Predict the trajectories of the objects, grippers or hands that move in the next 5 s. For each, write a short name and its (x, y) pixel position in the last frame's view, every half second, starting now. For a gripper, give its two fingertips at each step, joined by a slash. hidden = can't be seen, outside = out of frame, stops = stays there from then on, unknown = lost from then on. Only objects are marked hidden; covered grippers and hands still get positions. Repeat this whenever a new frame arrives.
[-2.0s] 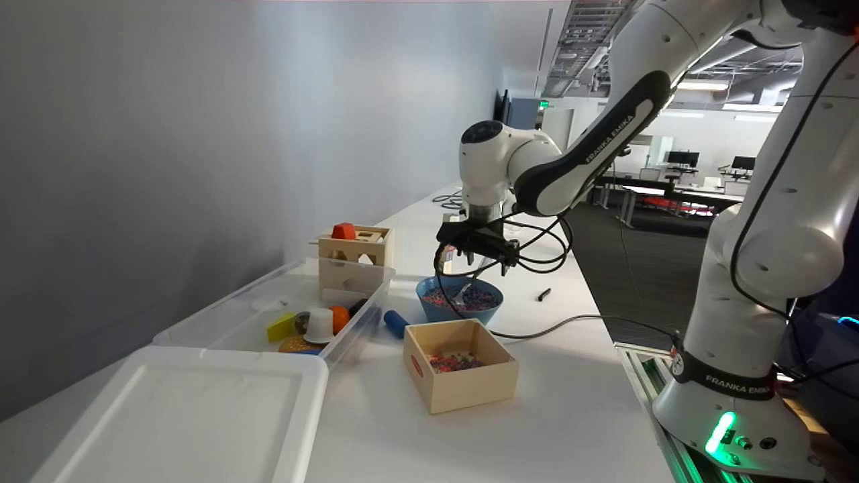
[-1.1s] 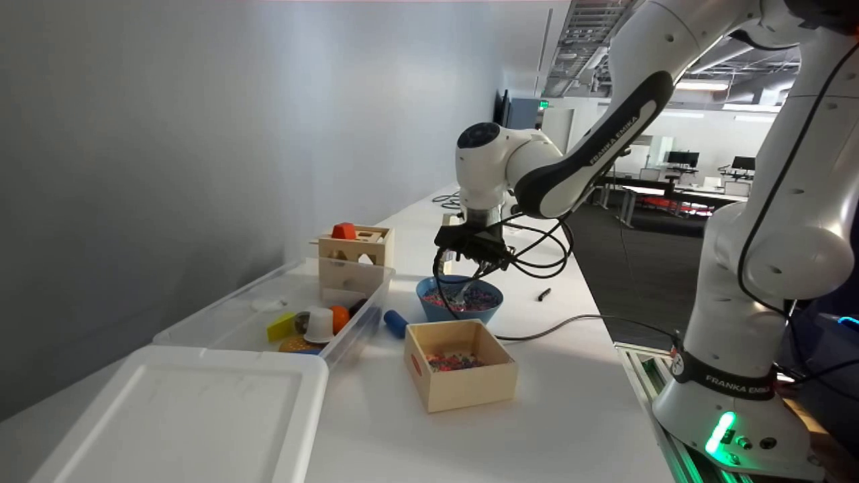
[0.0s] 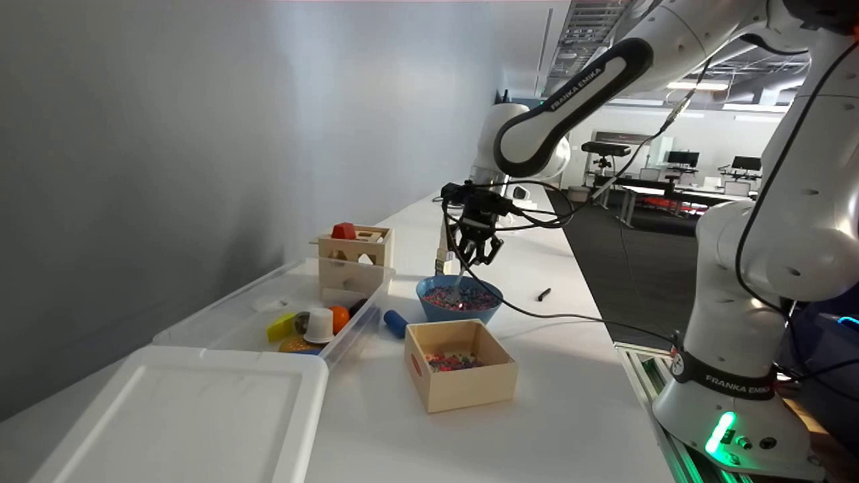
gripper: (466, 272)/(462, 271) (465, 270)/(461, 268) (470, 267)/(466, 266) (465, 260)/(461, 258) (469, 256)/(466, 254) (474, 257)/(471, 255) (472, 267)/(469, 265) (461, 275)/(458, 273) (458, 274)/(455, 272) (450, 263)/(447, 260) (448, 265)/(446, 262)

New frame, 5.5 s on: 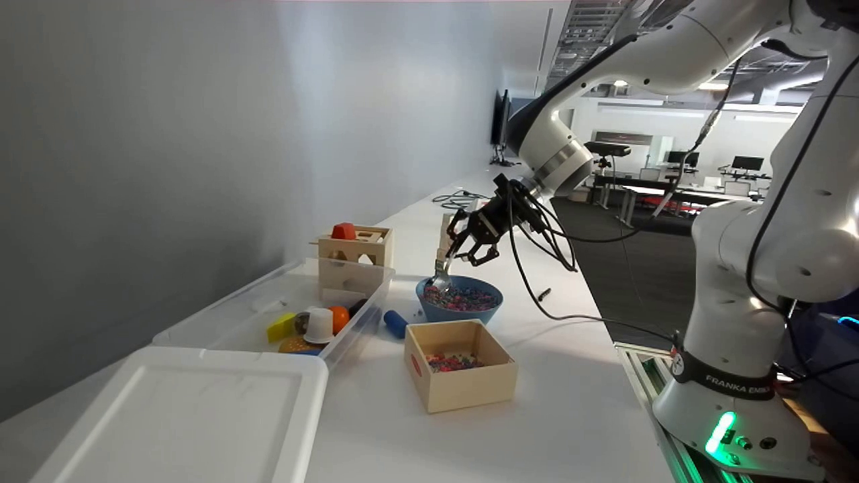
metal spoon: (444, 272) (448, 266) (446, 272) (445, 281) (446, 292) (447, 297) (447, 278) (453, 260) (460, 259) (463, 271) (458, 280)
gripper: (448, 262)/(446, 259) (452, 257)/(449, 254) (449, 260)/(446, 256) (445, 271)/(442, 267) (443, 280)/(440, 278) (437, 266)/(434, 263) (439, 246)/(436, 244) (452, 232)/(450, 229) (463, 233)/(461, 230) (466, 240)/(463, 238) (458, 260)/(456, 258)

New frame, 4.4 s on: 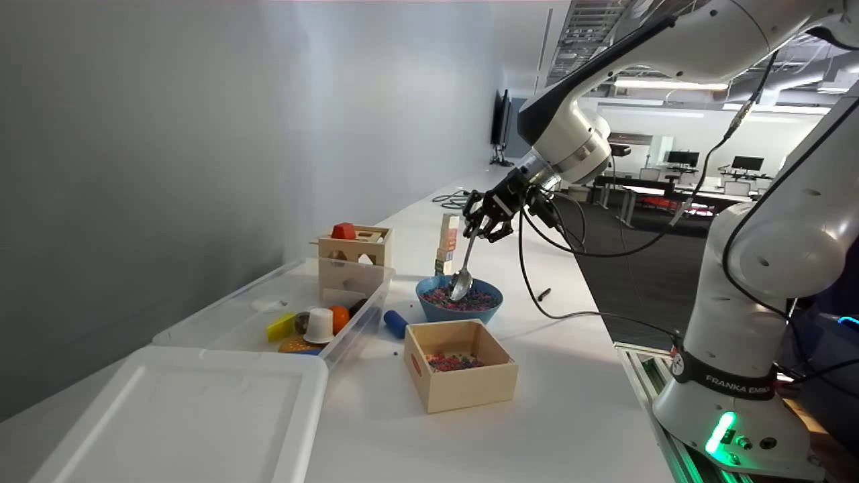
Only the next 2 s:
metal spoon: (464, 270) (459, 278) (455, 286) stops
gripper: (465, 239)/(463, 236) (460, 255)/(458, 253) (462, 273)/(449, 265) (474, 262)/(447, 243) (475, 258)/(447, 238)

